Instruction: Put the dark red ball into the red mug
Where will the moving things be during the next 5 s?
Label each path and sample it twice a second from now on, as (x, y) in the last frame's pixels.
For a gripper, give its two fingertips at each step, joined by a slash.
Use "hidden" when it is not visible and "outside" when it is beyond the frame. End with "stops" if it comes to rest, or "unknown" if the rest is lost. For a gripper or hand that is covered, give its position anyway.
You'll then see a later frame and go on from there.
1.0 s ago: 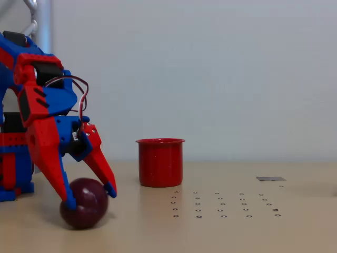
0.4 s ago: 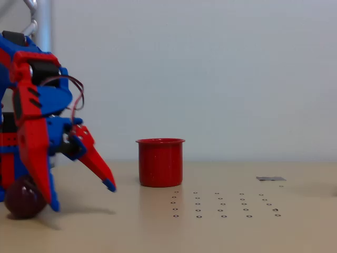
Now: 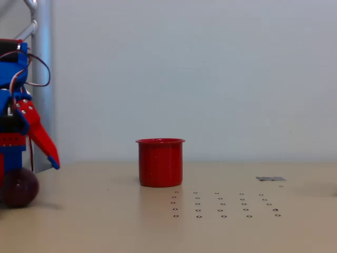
dark red ball: (19, 188) (26, 188) (18, 189) (7, 189) hidden hidden hidden hidden hidden hidden hidden
gripper: outside/(60, 171) (6, 184)/(58, 178) (6, 189)/(55, 182) outside/(44, 186) outside/(0, 200) (18, 183)/(43, 180) (113, 121)/(113, 121) (90, 117)/(90, 117) (85, 166)/(85, 166) (83, 187)/(83, 187) (83, 187)/(83, 187)

